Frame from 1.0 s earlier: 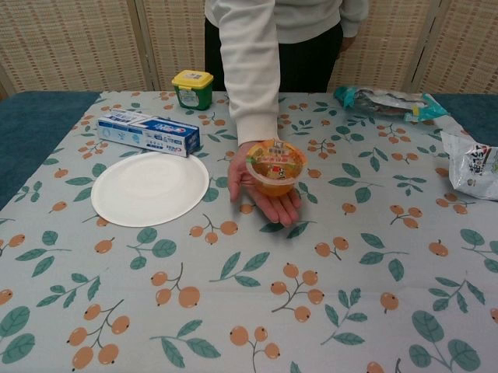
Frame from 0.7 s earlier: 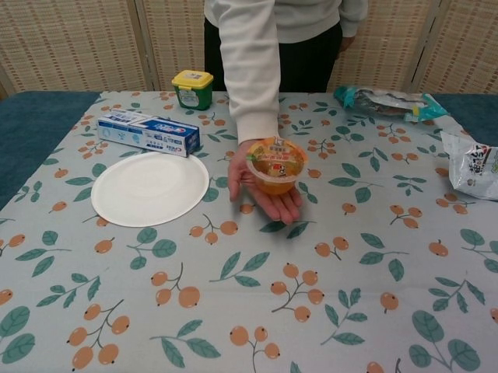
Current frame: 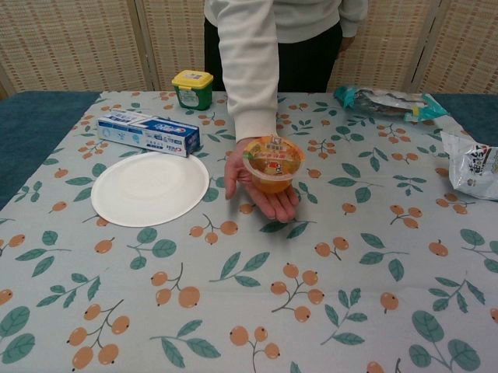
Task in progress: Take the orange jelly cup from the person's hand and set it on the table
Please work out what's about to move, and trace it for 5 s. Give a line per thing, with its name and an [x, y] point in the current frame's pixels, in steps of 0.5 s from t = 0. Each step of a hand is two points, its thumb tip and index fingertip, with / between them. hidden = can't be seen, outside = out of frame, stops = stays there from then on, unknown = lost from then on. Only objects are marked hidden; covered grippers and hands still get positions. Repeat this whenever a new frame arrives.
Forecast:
orange jelly cup: [273, 163] [268, 166] [268, 166] [265, 164] [261, 164] [268, 159] [315, 136] [339, 150] [343, 168] stops
robot hand: outside [444, 164]/[369, 61] [329, 178]/[258, 94] [288, 191]/[228, 122] [270, 189]/[221, 135] [272, 184]/[238, 144] [317, 159]/[283, 120] [341, 171]/[310, 136] [353, 175]/[320, 134] [435, 140]/[401, 91] outside
human hand on the left: [229, 197]/[271, 217] [223, 200]/[265, 220] [222, 199]/[266, 219] [223, 198]/[263, 217] [225, 199]/[260, 217] [223, 199]/[260, 217] [220, 193]/[261, 214] [213, 184]/[255, 206] [208, 175]/[248, 198] [201, 160]/[239, 180] [219, 128]/[232, 139]
human hand on the right: [337, 58]/[335, 62] [338, 56]/[336, 61] [338, 55]/[336, 61] [336, 58]/[335, 62] [336, 58]/[335, 62] [336, 58]/[335, 62] [336, 59]/[334, 63] [337, 60]/[336, 65] [338, 62]/[337, 67] [339, 64]/[337, 69] [340, 71]/[338, 76]

